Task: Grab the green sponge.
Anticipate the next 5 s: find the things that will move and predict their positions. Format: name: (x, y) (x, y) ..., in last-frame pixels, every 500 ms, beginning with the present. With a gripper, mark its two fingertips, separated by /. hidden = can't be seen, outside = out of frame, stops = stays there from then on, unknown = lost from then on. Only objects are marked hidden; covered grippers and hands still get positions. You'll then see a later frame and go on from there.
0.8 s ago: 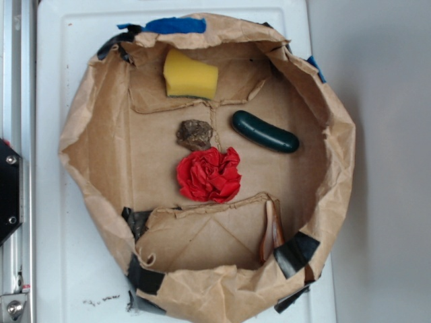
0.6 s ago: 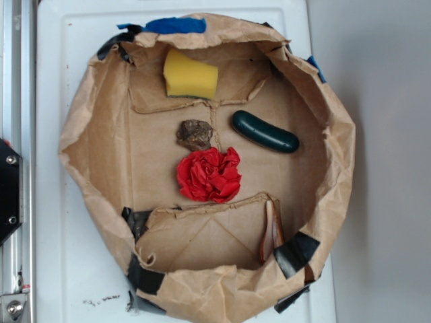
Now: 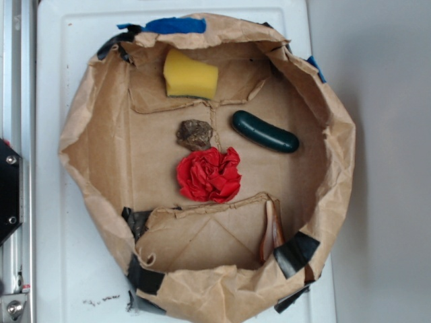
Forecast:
black robot gripper: outside (39, 164)/(46, 104) (114, 162)/(126, 102) (165, 160)/(178, 100) (172, 160)/(185, 100) (180, 146)/(195, 90) (187, 136)/(202, 84) (190, 126)/(206, 78) (191, 104)/(207, 59) (190, 105)/(206, 60) (181, 128)/(198, 79)

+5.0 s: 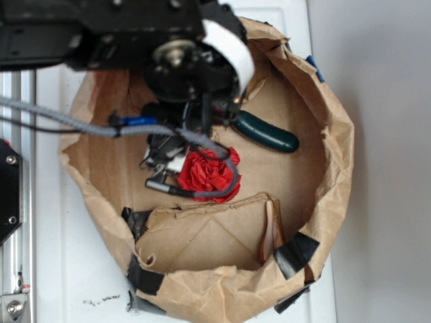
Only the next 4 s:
yellow and green sponge: hidden hidden hidden (191, 75) (191, 75) (191, 75) (191, 77) (188, 80) (180, 87)
black robot gripper: (181, 128)/(198, 79) (196, 134)/(212, 87) (203, 124)/(219, 79) (198, 104)/(213, 60) (195, 94)/(209, 51) (193, 94)/(207, 53) (189, 96)/(199, 58) (185, 94)/(195, 63) (176, 99)/(187, 69)

